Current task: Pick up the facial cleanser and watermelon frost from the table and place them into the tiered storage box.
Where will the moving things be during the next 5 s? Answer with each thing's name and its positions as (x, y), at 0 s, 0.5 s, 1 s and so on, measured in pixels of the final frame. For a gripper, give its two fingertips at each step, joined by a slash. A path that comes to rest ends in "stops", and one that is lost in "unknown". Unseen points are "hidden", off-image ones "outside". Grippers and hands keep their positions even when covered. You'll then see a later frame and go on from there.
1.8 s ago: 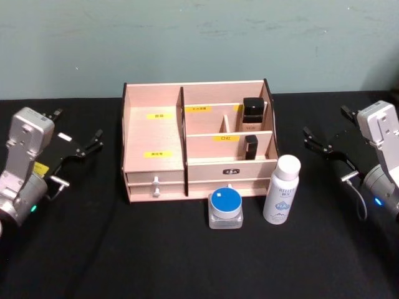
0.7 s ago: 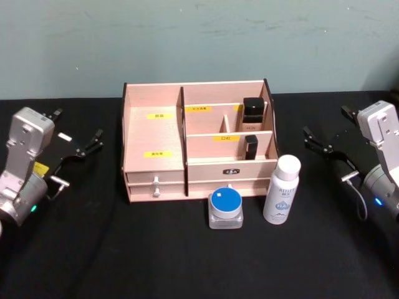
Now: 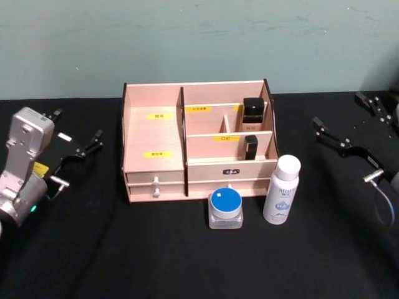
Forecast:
white bottle: (282, 190) (282, 190) (282, 190) (282, 190) (282, 190) (282, 190) (282, 190) (282, 190) (282, 190) (281, 189) (272, 176)
robot's right gripper: (318, 121)/(358, 97) (316, 154)/(356, 127) (296, 193)/(332, 164) (293, 206)/(327, 180) (284, 206)/(317, 182) (274, 197)/(305, 173) (265, 190)/(295, 168) (263, 190)/(294, 167) (267, 186)/(289, 170) (269, 185)/(288, 171) (262, 174)/(280, 158)

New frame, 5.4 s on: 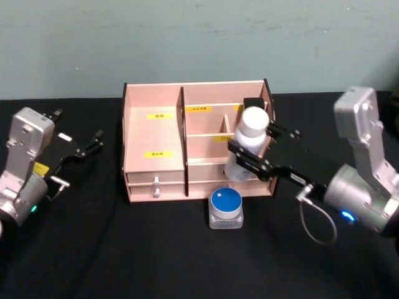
white bottle: (247, 145) (233, 117) (220, 94) (217, 91) (215, 101) (214, 113) (210, 114) stops
robot's right gripper: (231, 141)/(250, 123) (203, 104)/(222, 87) (208, 88)/(227, 74) (204, 85)/(222, 72) (201, 97)/(219, 83) (202, 113)/(220, 100) (200, 115)/(222, 99) (202, 108)/(231, 85) (226, 127)/(258, 99) (244, 194)/(277, 169) (227, 220)/(259, 196)

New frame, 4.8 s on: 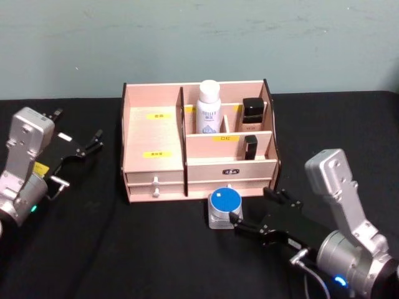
clear jar with blue lid: (226, 208) (226, 208) (226, 208) (226, 208) (226, 208) (226, 208) (224, 209) (223, 209) (222, 209) (204, 187) (178, 156)
robot's right gripper: (234, 216)/(267, 192) (219, 219)/(252, 196) (215, 219)/(248, 197) (214, 220)/(246, 197) (211, 216)/(243, 194) (208, 215)/(240, 193) (210, 214)/(238, 194) (213, 211)/(235, 196) (211, 211)/(234, 194) (194, 190)/(216, 171) (166, 159)/(188, 139)

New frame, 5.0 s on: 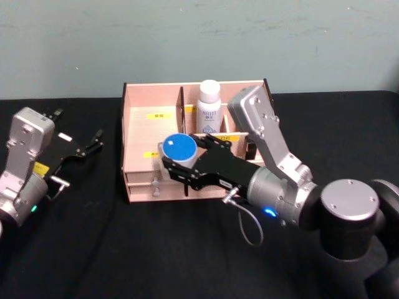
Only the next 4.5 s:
clear jar with blue lid: (178, 156) (167, 142) (159, 130) (158, 127) (157, 127) (158, 129) stops
robot's right gripper: (166, 159)/(188, 139) (152, 140)/(175, 122) (148, 131)/(170, 113) (148, 128)/(169, 110) (148, 128)/(169, 110) (144, 131)/(174, 107) (143, 123)/(174, 97) (177, 94)/(214, 67) (281, 69)/(327, 54) (308, 97)/(352, 87)

